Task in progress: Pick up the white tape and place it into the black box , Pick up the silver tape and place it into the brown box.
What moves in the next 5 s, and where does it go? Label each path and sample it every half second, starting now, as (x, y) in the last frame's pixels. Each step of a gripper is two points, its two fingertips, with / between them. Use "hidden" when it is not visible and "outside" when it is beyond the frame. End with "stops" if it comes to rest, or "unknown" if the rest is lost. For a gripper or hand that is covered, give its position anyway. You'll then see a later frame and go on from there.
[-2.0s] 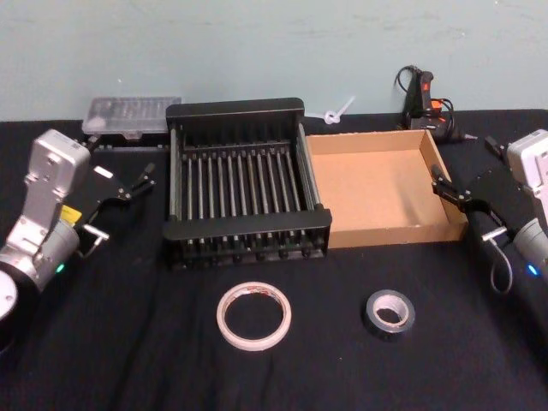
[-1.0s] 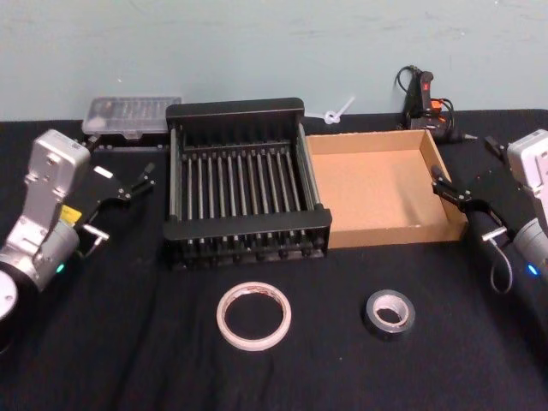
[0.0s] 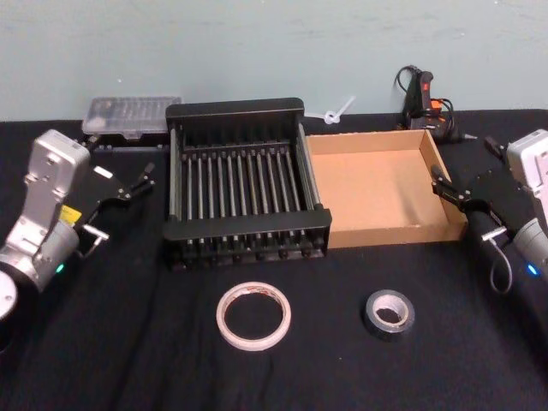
robot's right gripper: (435, 165)/(485, 141) (432, 166)/(482, 142) (424, 173)/(473, 150) (407, 200)/(455, 178) (390, 241)/(434, 217) (385, 277)/(426, 250) (386, 292)/(426, 264) (384, 299)/(424, 271) (383, 303)/(423, 274) (384, 303)/(423, 275) (392, 297)/(414, 281)

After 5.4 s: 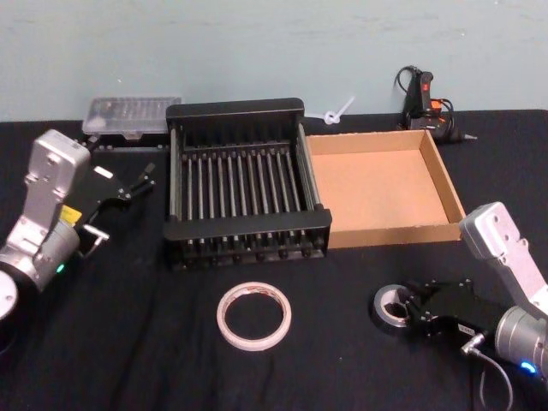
silver tape roll: (396, 309) (396, 304) (398, 269) (399, 208) (394, 156) (375, 143) (363, 162) (361, 177) (363, 182) stops
robot's right gripper: (400, 292)/(409, 286) (402, 290)/(408, 285) (406, 255)/(413, 250) (412, 189)/(420, 185) (412, 137)/(419, 134) (387, 125)/(394, 122) (374, 148)/(381, 145) (372, 151)/(381, 147) (362, 154)/(389, 142) (356, 157)/(396, 139) (355, 157)/(396, 139)

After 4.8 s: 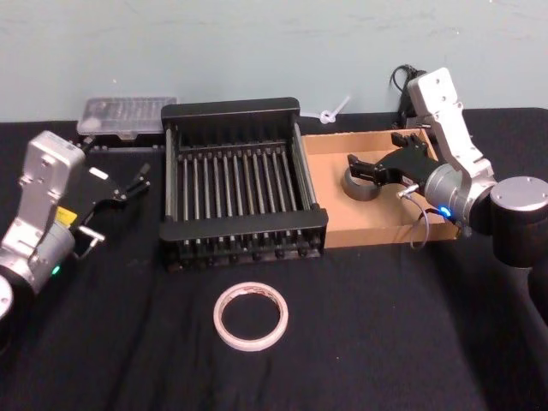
robot's right gripper: (356, 157)/(396, 139) (358, 153)/(399, 134) (372, 159)/(415, 136) (379, 204)/(419, 175) (364, 259)/(397, 222) (320, 284)/(346, 242) (279, 292)/(302, 247) (256, 302)/(277, 257) (248, 302)/(270, 258) (248, 307)/(269, 262) (248, 308)/(270, 264)

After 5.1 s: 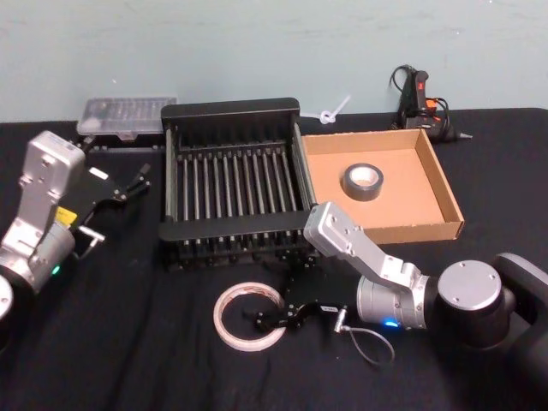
white tape roll: (252, 317) (252, 317) (252, 318) (254, 309) (260, 283) (266, 257) (272, 214) (277, 158) (271, 160) (264, 161) (258, 162)
robot's right gripper: (248, 308)/(270, 264) (250, 301)/(266, 269) (257, 290)/(262, 280) (260, 288)/(262, 283) (261, 276)/(263, 272) (271, 235)/(274, 231) (283, 173)/(286, 169) (293, 132)/(297, 129) (288, 129)/(291, 126) (276, 138)/(280, 135) (276, 140)/(279, 137)

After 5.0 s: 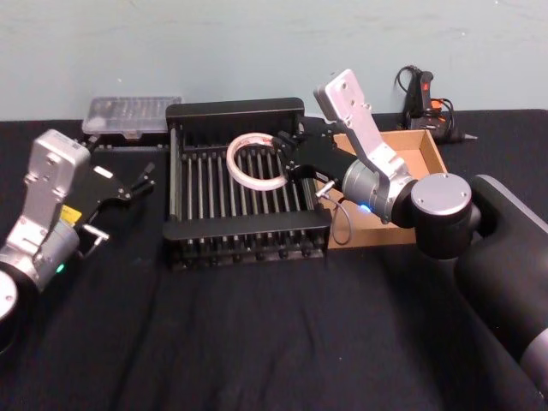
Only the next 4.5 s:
white tape roll: (258, 162) (260, 184) stops
robot's right gripper: (276, 140)/(279, 137) (267, 143)/(283, 131) (258, 150)/(292, 124) (257, 152)/(294, 123) (277, 139)/(317, 113) (332, 117)/(377, 98) (395, 127)/(444, 111) (408, 155)/(457, 141) stops

